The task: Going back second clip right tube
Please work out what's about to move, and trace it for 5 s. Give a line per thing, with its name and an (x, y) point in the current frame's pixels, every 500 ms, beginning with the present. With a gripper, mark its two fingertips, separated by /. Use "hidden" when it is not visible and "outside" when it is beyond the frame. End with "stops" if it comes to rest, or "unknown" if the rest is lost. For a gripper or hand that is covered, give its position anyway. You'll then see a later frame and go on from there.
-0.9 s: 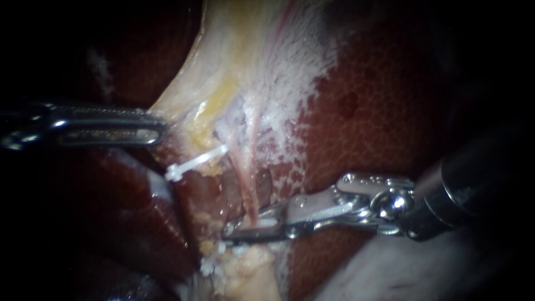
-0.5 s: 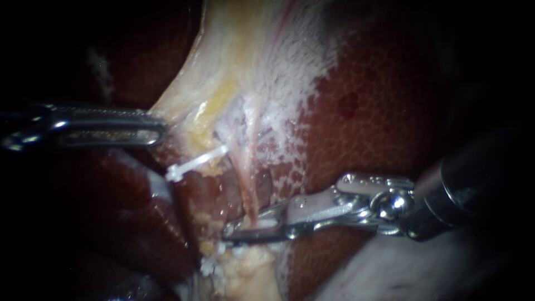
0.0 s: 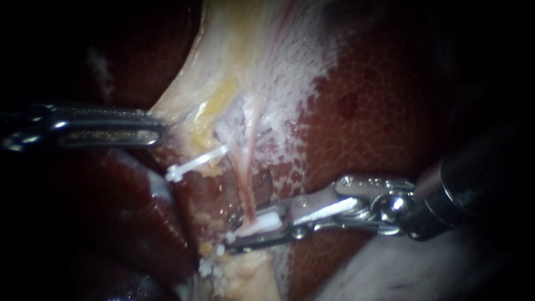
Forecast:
white surgical clip: (255, 226) (255, 227) (255, 229) (254, 230) (258, 227) (262, 224) (254, 224) (245, 225) (239, 225) (244, 224) (247, 223)
left gripper: (166, 124)/(161, 140) (165, 125)/(160, 140) (164, 125)/(160, 140) (162, 125)/(159, 140) (161, 124)/(158, 140) (160, 124)/(157, 140) (159, 119)/(156, 136) (158, 115)/(154, 132) stops
right gripper: (230, 218)/(227, 249) (233, 201)/(232, 253) (233, 203)/(232, 256) (232, 204)/(232, 258) (239, 201)/(238, 256) (248, 198)/(247, 254) (238, 200)/(230, 252) (228, 201)/(214, 251) (225, 201)/(206, 248) (248, 196)/(235, 243) (279, 185)/(272, 237)

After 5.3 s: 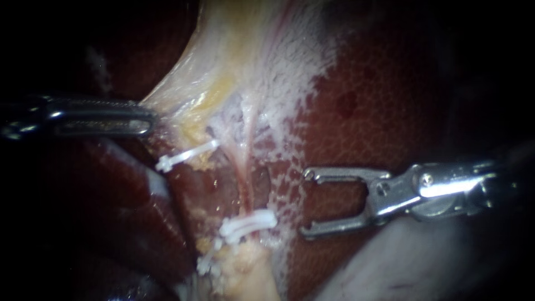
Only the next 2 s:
white surgical clip: (248, 223) (252, 222) (256, 221) (261, 222) (262, 222)
pale yellow gallbladder: (218, 79) (223, 79) (229, 80) (240, 82) (244, 83)
left gripper: (155, 113)/(150, 131) (169, 118)/(165, 135) (183, 124)/(179, 138) (206, 133)/(201, 147) (214, 137)/(208, 150)
right gripper: (303, 174)/(302, 233) (311, 168)/(310, 228) (319, 163)/(318, 223) stops

